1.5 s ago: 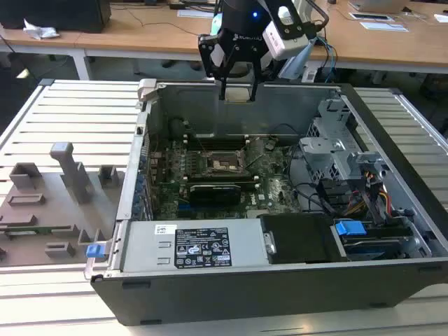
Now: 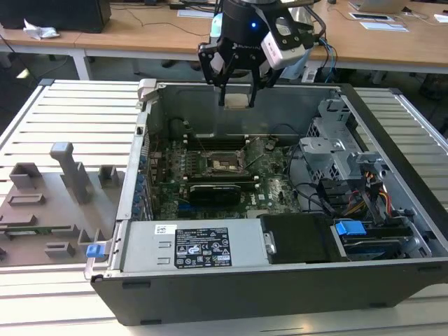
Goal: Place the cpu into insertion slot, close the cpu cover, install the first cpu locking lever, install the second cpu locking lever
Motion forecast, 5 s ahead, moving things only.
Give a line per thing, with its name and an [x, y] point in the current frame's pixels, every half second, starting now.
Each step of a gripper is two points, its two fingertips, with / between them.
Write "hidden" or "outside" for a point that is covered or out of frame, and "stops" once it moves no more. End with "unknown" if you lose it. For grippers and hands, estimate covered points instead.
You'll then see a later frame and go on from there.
silver square CPU: [237, 102] [236, 104] [236, 106] [235, 108] [235, 110] [235, 113] [234, 116] [234, 119] [233, 122] [233, 126] [232, 128]
gripper: [248, 105]/[224, 104] [248, 108]/[223, 107] [247, 111]/[223, 110] [247, 113]/[223, 112] [247, 114]/[223, 114] [246, 116]/[223, 116] [246, 121]/[222, 120] [245, 124]/[222, 123] [244, 127]/[221, 126] [244, 131]/[221, 130] [243, 133]/[221, 132]

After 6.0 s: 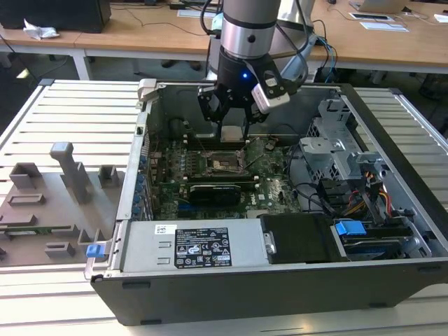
silver square CPU: [232, 134] [231, 136] [231, 139] [230, 142] stops
gripper: [242, 137]/[220, 136] [242, 137]/[220, 137] [241, 142]/[220, 141] [240, 145]/[219, 145] [240, 147]/[219, 146] stops

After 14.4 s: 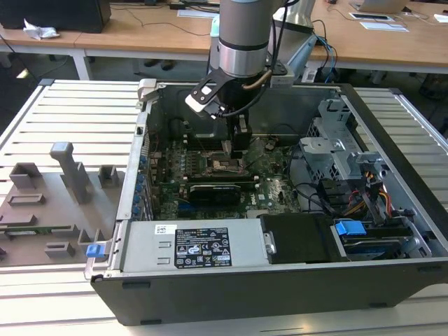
silver square CPU: [233, 147] [233, 147] [233, 147] [233, 148] [232, 149] [232, 150] [232, 152] [232, 153] [232, 154] stops
gripper: [236, 157]/[233, 143] [236, 157]/[233, 143] [236, 157]/[233, 143] [235, 158]/[232, 143] [235, 159]/[232, 145] [234, 161]/[232, 146] [234, 162]/[232, 148] [234, 163]/[231, 149] stops

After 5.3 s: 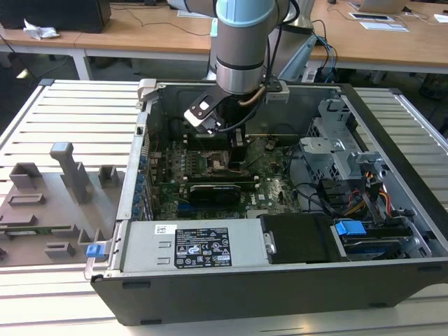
gripper: [233, 167]/[231, 153] [233, 167]/[230, 153] [227, 167]/[225, 153] [226, 168]/[223, 154] [225, 169]/[223, 155] [225, 170]/[223, 156] [225, 171]/[223, 157] [225, 171]/[223, 157] [225, 171]/[223, 157] [225, 172]/[223, 156] [225, 168]/[223, 152]

